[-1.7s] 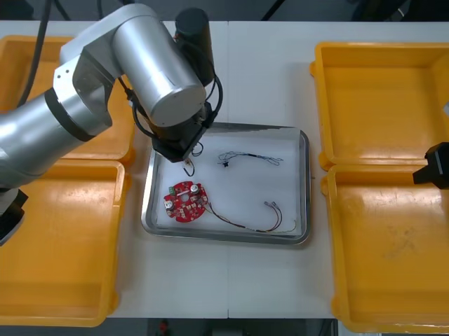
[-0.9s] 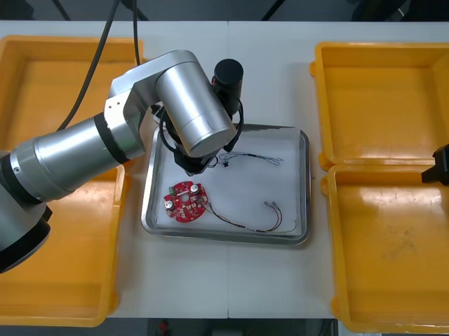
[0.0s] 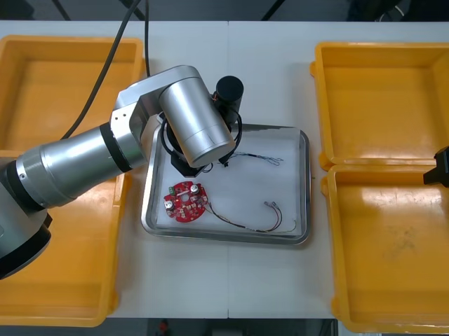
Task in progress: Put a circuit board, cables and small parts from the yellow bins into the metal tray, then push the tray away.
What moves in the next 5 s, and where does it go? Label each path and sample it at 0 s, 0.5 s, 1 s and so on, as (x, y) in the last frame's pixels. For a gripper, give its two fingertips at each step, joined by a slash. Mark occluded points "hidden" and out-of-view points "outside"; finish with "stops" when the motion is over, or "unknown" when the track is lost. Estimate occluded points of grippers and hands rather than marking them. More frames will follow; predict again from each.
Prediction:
metal tray: (226, 183) (226, 183) (226, 183) (226, 183) (226, 183) (226, 183) (226, 183) (226, 183) (225, 180) (225, 174) (224, 169)
small yellow part with black wires: (199, 160) (202, 161) (203, 162) (203, 162) (203, 162) (203, 162) (203, 162) (203, 162) (202, 159) (201, 154) (200, 149)
small yellow part with black wires: hidden hidden (186, 160) (186, 160) (186, 160) (186, 160) (186, 160) (186, 160) (185, 157) (184, 152) (183, 147)
red circuit board with wires: (192, 204) (192, 204) (192, 204) (192, 204) (192, 204) (192, 204) (192, 204) (192, 204) (192, 200) (191, 195) (190, 189)
thin dark cable: (247, 158) (247, 158) (247, 158) (247, 158) (247, 158) (247, 158) (247, 158) (247, 158) (246, 155) (245, 150) (243, 145)
robot's left gripper: (207, 156)/(202, 161) (214, 152)/(198, 167) (189, 145)/(168, 162) (117, 128)/(90, 139) (65, 154)/(39, 160) (42, 168)/(15, 174) (43, 179)/(17, 184) (43, 181)/(17, 185) (39, 177)/(12, 181) stops
robot's right gripper: (424, 181)/outside (424, 181)/outside (424, 181)/outside (423, 184)/outside (376, 191)/(401, 185) (322, 201)/(342, 189) (257, 227)/(270, 205) (227, 240)/(229, 215) (230, 250)/(230, 225) (228, 246)/(229, 225) (227, 231)/(227, 223)

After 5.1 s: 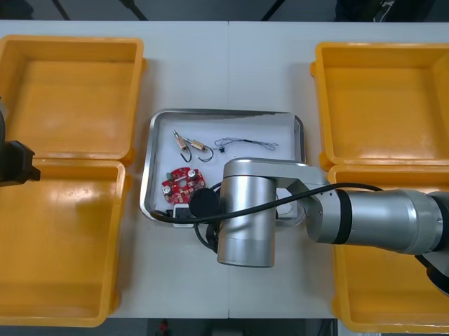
metal tray: (224, 168) (223, 137) (223, 106) (224, 83) (226, 66) (227, 59) stops
small yellow part with black wires: (200, 148) (201, 119) (203, 90) (203, 69) (205, 53) (206, 46) stops
small yellow part with black wires: (182, 146) (184, 116) (186, 87) (187, 67) (189, 52) (190, 46) stops
red circuit board with wires: (189, 188) (191, 156) (192, 125) (194, 102) (196, 85) (198, 79) stops
thin dark cable: (243, 144) (242, 115) (242, 87) (242, 66) (243, 49) (243, 43) (243, 43) hidden (243, 43) stops
robot's right gripper: (225, 225)/(225, 217) (217, 190)/(217, 183) (221, 154)/(222, 148) (224, 129)/(224, 124) (227, 109)/(227, 103) (229, 102)/(229, 96) (227, 108)/(227, 87) (220, 116)/(220, 93) (256, 112)/(268, 88) (330, 126)/(351, 110) (387, 141)/(412, 135)

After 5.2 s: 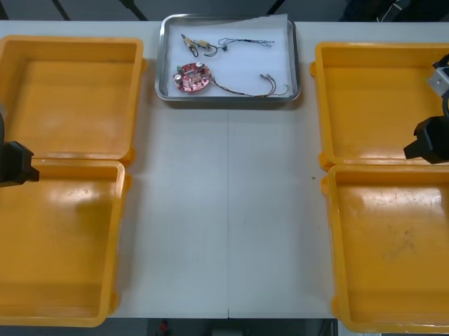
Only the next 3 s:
robot's right gripper: (404, 154)/(429, 150) (424, 179)/outside (427, 182)/outside stops

